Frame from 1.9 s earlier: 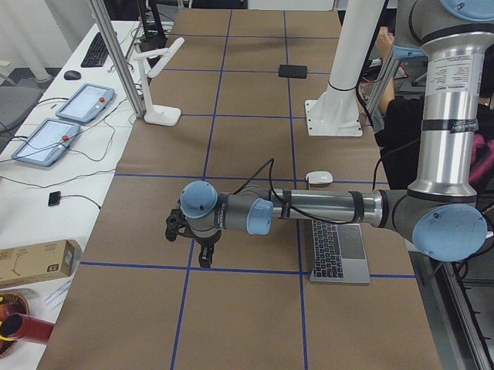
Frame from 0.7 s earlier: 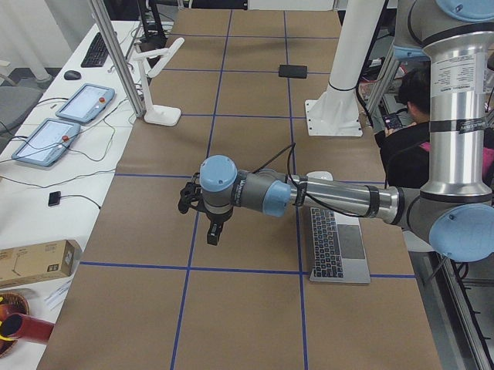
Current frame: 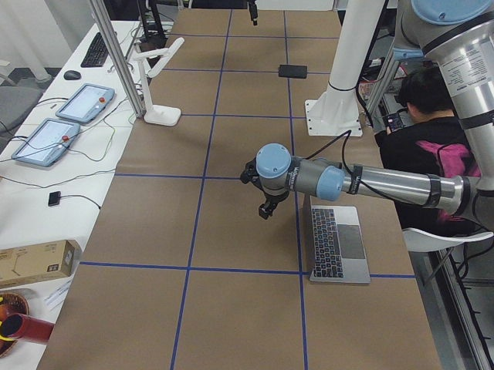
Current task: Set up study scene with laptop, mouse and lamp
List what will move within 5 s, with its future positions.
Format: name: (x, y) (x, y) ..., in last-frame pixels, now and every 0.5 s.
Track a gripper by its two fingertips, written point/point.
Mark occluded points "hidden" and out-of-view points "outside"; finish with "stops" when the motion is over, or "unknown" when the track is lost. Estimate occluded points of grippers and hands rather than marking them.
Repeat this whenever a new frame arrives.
grey laptop: (335, 242) (335, 242) (335, 242) (335, 242) (335, 242) (335, 242) (335, 242) (337, 239) (339, 234) (332, 231) (322, 227)
robot's left gripper: (269, 214)/(285, 194) (295, 203)/(311, 183) (298, 204)/(317, 187) (302, 206)/(323, 191) (299, 208)/(320, 198) (303, 207)/(318, 201) (304, 206)/(316, 202) (304, 204)/(311, 202) (305, 203)/(306, 203) (301, 202)/(303, 201) (289, 195)/(290, 195)

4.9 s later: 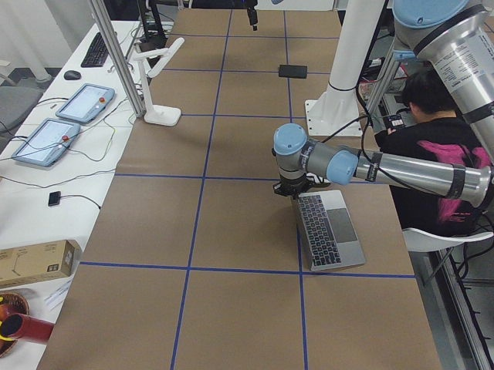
grey laptop: (326, 229) (309, 222) (292, 215) (270, 201) (243, 183) (227, 169) (226, 162) (226, 154) (225, 150) stops
robot's left gripper: (293, 197)/(295, 196) (279, 191)/(280, 191) (258, 177)/(260, 177) (231, 157)/(233, 156) (214, 138)/(215, 138) (207, 123)/(208, 123) (211, 110)/(213, 110) (207, 107)/(208, 107) stops

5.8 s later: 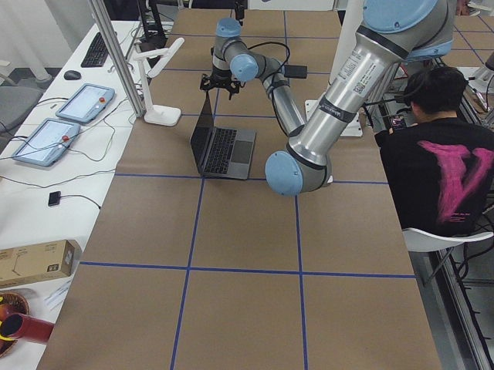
robot's left gripper: (210, 100)/(231, 101) (241, 130)/(259, 120) (265, 164)/(273, 146) (290, 169)/(286, 151) (307, 171)/(301, 155) (319, 175)/(314, 159) (314, 167)/(310, 150) (307, 167)/(305, 150) stops
robot's right gripper: (241, 25)/(238, 19) (245, 27)/(242, 21) (255, 34)/(253, 29) (270, 50)/(269, 43) (280, 54)/(278, 48) (283, 56)/(280, 50) (282, 57)/(279, 49) (282, 60)/(280, 54) (287, 60)/(285, 56) (287, 62)/(284, 57) (289, 65)/(286, 60)

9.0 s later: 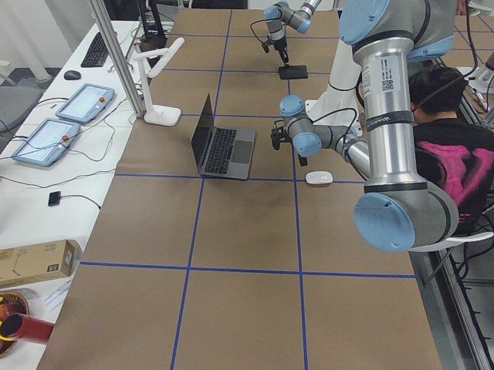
black mouse pad: (293, 72) (284, 69) (275, 65) (265, 61) (253, 58) (242, 54) (240, 74) (240, 98) stops
robot's left gripper: (305, 165)/(303, 148) (305, 164)/(303, 147) (305, 161)/(303, 144) (303, 160)/(301, 142) (297, 159)/(295, 141) (288, 164)/(286, 146) (286, 168)/(284, 150) (285, 172)/(283, 154) (290, 183)/(289, 165) (303, 184)/(300, 166) (319, 182)/(315, 165)
robot's right gripper: (288, 67)/(288, 66) (285, 64)/(284, 64) (275, 57)/(275, 56) (259, 53)/(259, 53) (246, 46)/(246, 46) (236, 45)/(236, 45) (232, 43)/(232, 43) (233, 47)/(233, 43) (234, 48)/(232, 40) (240, 51)/(235, 43) (244, 51)/(239, 42)

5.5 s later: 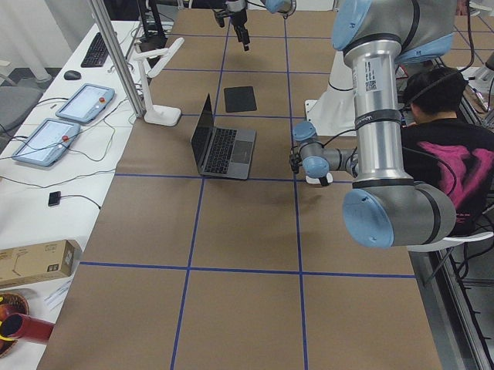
white computer mouse: (319, 178) (319, 178) (319, 178) (319, 178) (319, 178) (319, 177) (316, 175) (299, 161) (282, 146) (267, 127) (252, 109)
robot's left gripper: (326, 184)/(322, 168) (324, 183)/(321, 167) (321, 184)/(318, 167) (321, 184)/(318, 169) (321, 184)/(319, 171) (321, 183)/(319, 172) (319, 182)/(318, 170) (309, 174)/(307, 163) (285, 154)/(284, 142) (264, 132)/(264, 120) (253, 114)/(252, 102)
robot's right gripper: (247, 51)/(241, 42) (247, 51)/(242, 42) (248, 51)/(242, 42) (247, 51)/(241, 42) (247, 51)/(241, 42) (247, 51)/(241, 42) (247, 50)/(241, 42) (247, 48)/(240, 40) (243, 44)/(238, 35) (238, 39)/(234, 30) (233, 34)/(230, 24)

